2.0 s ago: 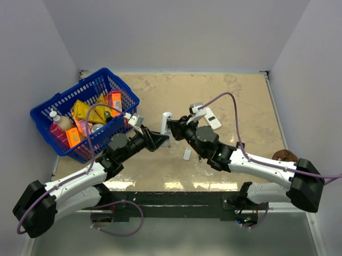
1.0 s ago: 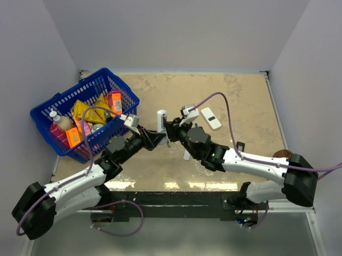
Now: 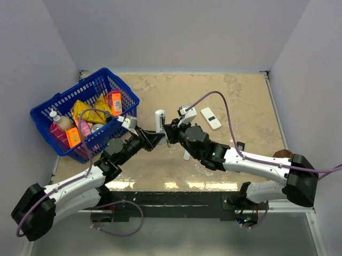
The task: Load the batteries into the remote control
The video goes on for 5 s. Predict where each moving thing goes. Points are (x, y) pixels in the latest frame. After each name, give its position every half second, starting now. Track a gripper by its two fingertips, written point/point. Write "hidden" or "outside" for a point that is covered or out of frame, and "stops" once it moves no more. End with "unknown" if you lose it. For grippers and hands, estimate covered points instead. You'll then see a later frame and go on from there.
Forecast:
white remote control with open battery compartment: (160, 127) (161, 126) (161, 126) (161, 126) (162, 128) (164, 130) (165, 130) stops
robot's left gripper: (162, 132)/(164, 133) (162, 132)/(164, 133) (162, 132)/(164, 133) (162, 131)/(164, 132) (163, 134)/(165, 135) (165, 135)/(167, 136) (166, 135)/(168, 136) stops
robot's right gripper: (164, 125)/(165, 125) (163, 124)/(165, 124) (166, 125)/(175, 121) (175, 115)/(185, 105) (166, 125)/(172, 105) (166, 122)/(166, 115) (168, 119)/(168, 116) (167, 122)/(167, 119) (166, 123)/(167, 122) (167, 123)/(167, 122) (169, 123)/(169, 122)

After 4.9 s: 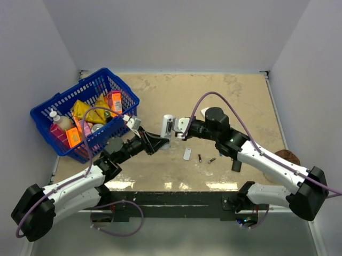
white remote control with open battery compartment: (167, 132) (166, 129) (166, 128) (166, 126) (163, 125) (162, 128) (162, 130) (162, 130) (162, 131) (163, 130) (165, 132)
black battery: (200, 158) (200, 158) (200, 158) (200, 158) (200, 158) (200, 158) (200, 158) hidden hidden hidden (170, 127)
robot's left gripper: (167, 137)/(168, 139) (166, 134)/(168, 136) (166, 134)/(167, 135) (165, 131)/(167, 132) (163, 130)/(164, 131) (161, 134)/(163, 135) (161, 135)/(163, 137) (161, 136)/(163, 137) (161, 136)/(163, 137) (162, 136)/(164, 137) (164, 137)/(166, 138)
robot's right gripper: (169, 124)/(169, 123) (168, 121)/(168, 119) (166, 122)/(167, 118) (171, 127)/(172, 120) (175, 124)/(187, 106) (188, 137)/(205, 130) (200, 157)/(205, 157) (200, 163)/(203, 162) (198, 162)/(202, 162) (198, 154)/(198, 154) (174, 137)/(174, 137)

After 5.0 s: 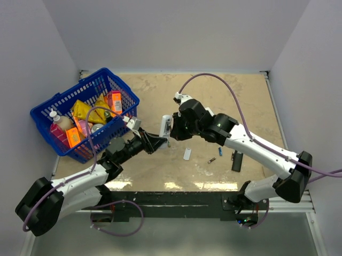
black battery: (170, 127) (167, 126) hidden hidden hidden hidden hidden hidden (162, 123) stops
robot's right gripper: (172, 134)/(172, 134) (167, 135)/(168, 135) (167, 136)/(167, 136) (166, 132)/(166, 132) (164, 129)/(165, 129) (163, 129)/(166, 128) (162, 128)/(166, 127) (160, 124)/(167, 124) (165, 117)/(173, 112) (168, 127)/(170, 118) (162, 128)/(162, 123)

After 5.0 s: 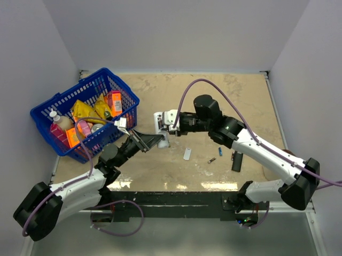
white remote control with open battery compartment: (161, 130) (162, 129) (163, 129) (163, 129) (164, 129) (165, 130) (166, 129) (165, 128) (165, 126) (165, 126) (164, 123)
robot's left gripper: (162, 135)/(163, 135) (163, 134)/(164, 134) (164, 134)/(164, 134) (165, 135)/(165, 135) (166, 134)/(166, 134) (167, 137)/(167, 137) (167, 133)/(167, 134) (166, 132)/(166, 132) (166, 132)/(166, 132) (166, 131)/(167, 131) (166, 129)/(166, 129)
robot's right gripper: (162, 128)/(162, 123) (162, 129)/(162, 124) (162, 130)/(161, 126) (158, 130)/(158, 126) (158, 127)/(158, 123) (157, 125)/(157, 122) (156, 119)/(156, 114) (164, 116)/(164, 109) (169, 123)/(169, 118) (165, 127)/(165, 122) (163, 124)/(163, 122)

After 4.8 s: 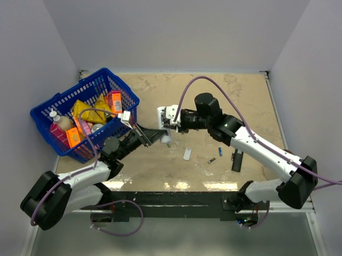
white remote control with open battery compartment: (164, 125) (162, 121) (161, 118) (158, 120) (155, 122) (153, 126) (153, 128) (153, 129) (153, 130) (156, 132) (158, 134)
white battery cover: (187, 154) (187, 154) (187, 154) (187, 154) (187, 154) (187, 154) (187, 154) (187, 154) (187, 152) (183, 138) (183, 131)
black battery: hidden hidden hidden hidden (156, 116) (155, 120) (155, 122) (155, 124) (155, 124) (159, 127) (161, 128)
robot's left gripper: (166, 131)/(166, 131) (165, 127)/(166, 127) (164, 124)/(165, 125) (161, 127)/(163, 128) (154, 128)/(157, 129) (153, 131)/(156, 132) (154, 133)/(156, 134) (153, 135)/(156, 136) (153, 135)/(156, 136) (156, 138)/(158, 139) (160, 140)/(162, 141)
robot's right gripper: (164, 125)/(164, 122) (162, 120)/(162, 119) (160, 117)/(160, 117) (161, 119)/(165, 109) (176, 123)/(193, 113) (188, 143)/(197, 139) (189, 149)/(193, 145) (188, 151)/(190, 148) (190, 148)/(190, 148) (188, 131)/(188, 131) (185, 122)/(185, 122)

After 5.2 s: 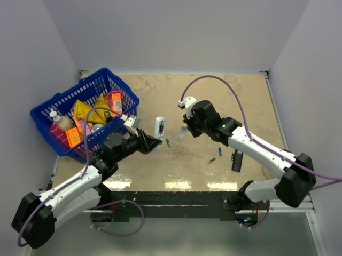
white remote control with open battery compartment: (159, 133) (153, 131) (153, 132) (160, 139) (169, 153) (177, 165) stops
white battery cover: (184, 132) (194, 151) stops
black battery: (161, 128) (156, 126) (156, 127) (163, 134) (173, 148) (181, 159) (180, 159) (177, 160) stops
robot's left gripper: (158, 139)/(160, 140) (153, 136)/(155, 137) (152, 137)/(155, 138) (159, 144)/(161, 145) (173, 163)/(175, 164) (177, 170)/(179, 170) (176, 170)/(179, 169) (170, 170)/(178, 169) (159, 156)/(173, 158) (156, 140)/(169, 148) (158, 136)/(171, 147)
robot's right gripper: (189, 128)/(189, 128) (199, 150)/(201, 149) (194, 147)/(202, 143) (194, 140)/(202, 139) (196, 131)/(210, 128) (200, 135)/(213, 133) (200, 138)/(214, 135) (199, 143)/(212, 140) (198, 147)/(207, 145) (197, 150)/(202, 148) (197, 151)/(200, 150)

